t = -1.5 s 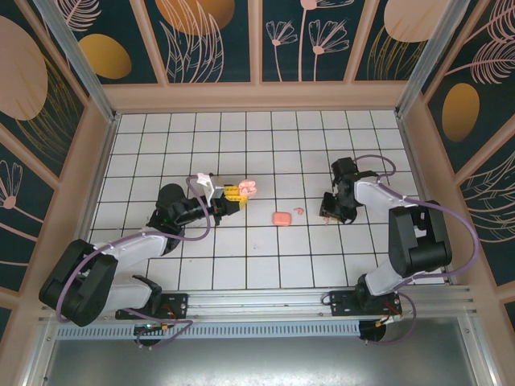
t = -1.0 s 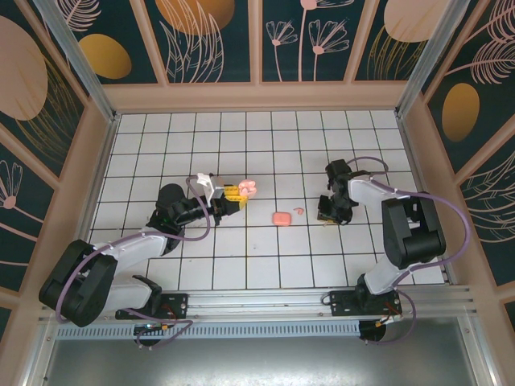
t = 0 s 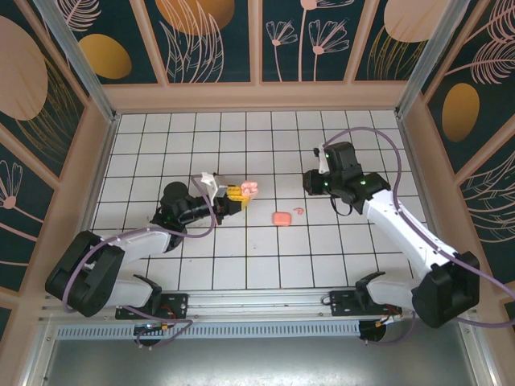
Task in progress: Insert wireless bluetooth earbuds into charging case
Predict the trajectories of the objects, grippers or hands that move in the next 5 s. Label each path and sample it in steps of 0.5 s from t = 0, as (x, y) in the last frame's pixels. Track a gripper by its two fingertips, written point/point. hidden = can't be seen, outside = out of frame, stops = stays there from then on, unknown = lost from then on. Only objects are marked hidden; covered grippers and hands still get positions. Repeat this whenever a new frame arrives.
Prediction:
round pale pink charging case: (249, 190) (250, 187) (251, 184) (251, 182) (251, 181) (251, 181) (251, 179) stops
robot's left gripper: (247, 193)/(248, 196) (249, 189)/(250, 192) (250, 188)/(252, 191) (251, 185)/(252, 188) (251, 185)/(252, 188) (251, 185)/(252, 187) (251, 184)/(252, 187) stops
robot's right gripper: (307, 179)/(311, 179) (267, 172)/(271, 170) (255, 176)/(259, 174) (256, 175)/(259, 173) (254, 177)/(257, 175) (253, 178)/(258, 174) (250, 179)/(260, 173) (256, 168)/(267, 162) (255, 170)/(263, 167) (253, 173)/(260, 170) (254, 173)/(259, 171)

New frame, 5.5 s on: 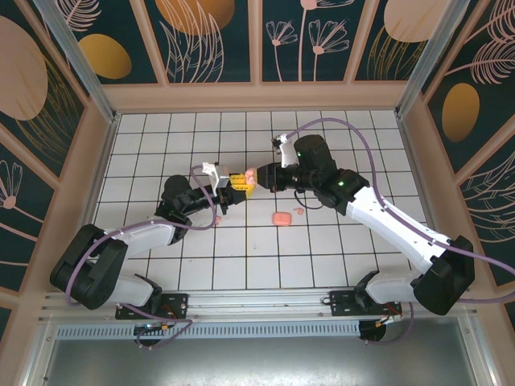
robot's right gripper: (256, 174)/(259, 173) (257, 175)/(259, 175) (255, 174)/(260, 175) (252, 175)/(259, 176) (254, 174)/(259, 174) (256, 173)/(259, 175) (255, 171)/(264, 174) (259, 165)/(273, 169) (256, 167)/(270, 170) stops

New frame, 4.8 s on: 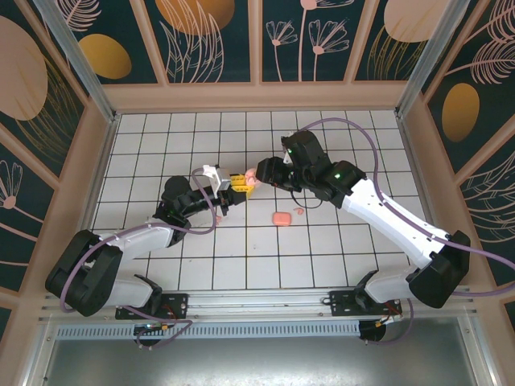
round pale pink charging case: (253, 178) (253, 178) (253, 178) (253, 178) (254, 178) (255, 179) (255, 180) (257, 175) (277, 168) (307, 174) (313, 182)
robot's left gripper: (251, 181)/(253, 184) (252, 181)/(253, 184) (252, 181)/(253, 185) (252, 182)/(253, 185) (253, 182)/(254, 185) (254, 181)/(255, 184) (253, 181)/(254, 184) (254, 179)/(255, 182) (267, 169)/(269, 170) (312, 177)/(314, 176) (314, 185)/(316, 184)
robot's right gripper: (260, 171)/(271, 174) (263, 171)/(275, 174) (262, 173)/(273, 176) (264, 173)/(276, 176) (268, 160)/(278, 159) (259, 164)/(266, 162) (253, 170)/(259, 168) (261, 164)/(265, 160) (313, 158)/(323, 163) (342, 173)/(352, 179) (344, 180)/(353, 187)

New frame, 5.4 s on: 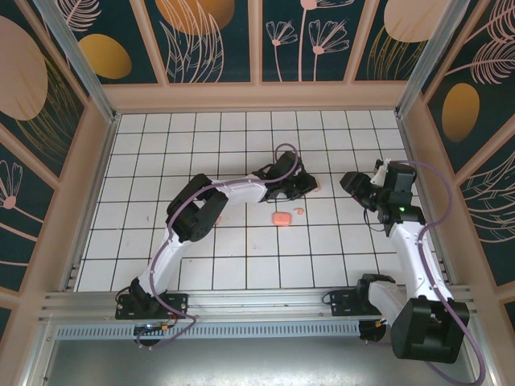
rectangular coral charging case: (282, 219) (282, 219) (282, 219) (282, 219) (282, 219) (282, 219) (280, 215) (276, 204) (267, 188) (253, 166) (248, 166)
robot's left gripper: (312, 187)/(315, 186) (308, 192)/(315, 188) (295, 186)/(308, 180) (259, 194)/(273, 188) (226, 213)/(240, 206) (225, 211)/(239, 205) (226, 210)/(240, 204) (230, 204)/(243, 200) (245, 173)/(254, 180) (247, 167)/(255, 175) (249, 165)/(253, 169)
robot's right gripper: (344, 179)/(352, 186) (344, 180)/(353, 186) (341, 181)/(352, 186) (306, 196)/(320, 198) (286, 214)/(304, 215) (274, 217)/(294, 218) (274, 219)/(293, 218) (275, 217)/(290, 216) (262, 162)/(274, 167) (249, 160)/(257, 167) (245, 162)/(253, 169)

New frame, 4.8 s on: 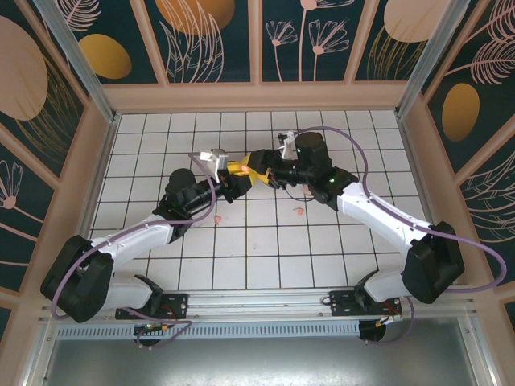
rectangular coral charging case: (249, 166) (248, 165) (255, 163) (260, 163) (261, 162) (262, 165) (265, 175) (267, 183) (265, 187) stops
robot's left gripper: (247, 165)/(255, 171) (249, 165)/(252, 168) (256, 164)/(257, 167) (263, 162)/(262, 165) (264, 162)/(263, 165) (264, 162)/(263, 166) (264, 154)/(266, 171) (261, 172)/(263, 192) (261, 182)/(262, 194) (261, 184)/(261, 198) (261, 186)/(261, 199)
robot's right gripper: (245, 163)/(253, 170) (244, 161)/(255, 170) (276, 157)/(287, 156) (278, 170)/(284, 154) (269, 168)/(271, 156) (269, 164)/(270, 160) (273, 171)/(273, 168) (275, 185)/(275, 181) (272, 189)/(272, 185) stops

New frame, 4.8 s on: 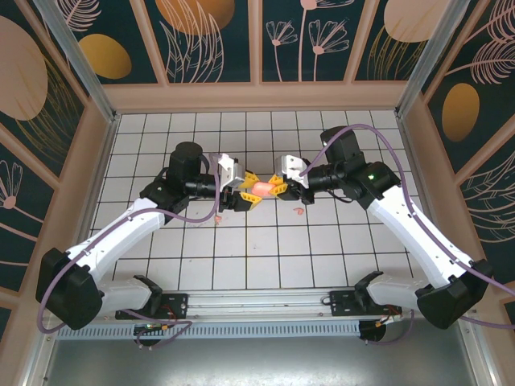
rectangular coral charging case: (263, 190) (263, 189) (262, 188) (263, 186) (260, 193) (255, 194) (249, 192) (244, 191) stops
robot's left gripper: (261, 186)/(261, 199) (262, 188)/(262, 195) (261, 187)/(261, 194) (261, 189)/(261, 195) (261, 194)/(261, 200) (248, 198)/(250, 202) (243, 194)/(246, 197) stops
robot's right gripper: (271, 189)/(271, 185) (270, 189)/(270, 185) (269, 190)/(270, 176) (271, 181)/(273, 166) (277, 175)/(280, 160) (295, 176)/(305, 171) (297, 210)/(306, 212) (293, 215)/(302, 218) (291, 207)/(301, 210) (290, 196)/(303, 198) (291, 203)/(301, 206)

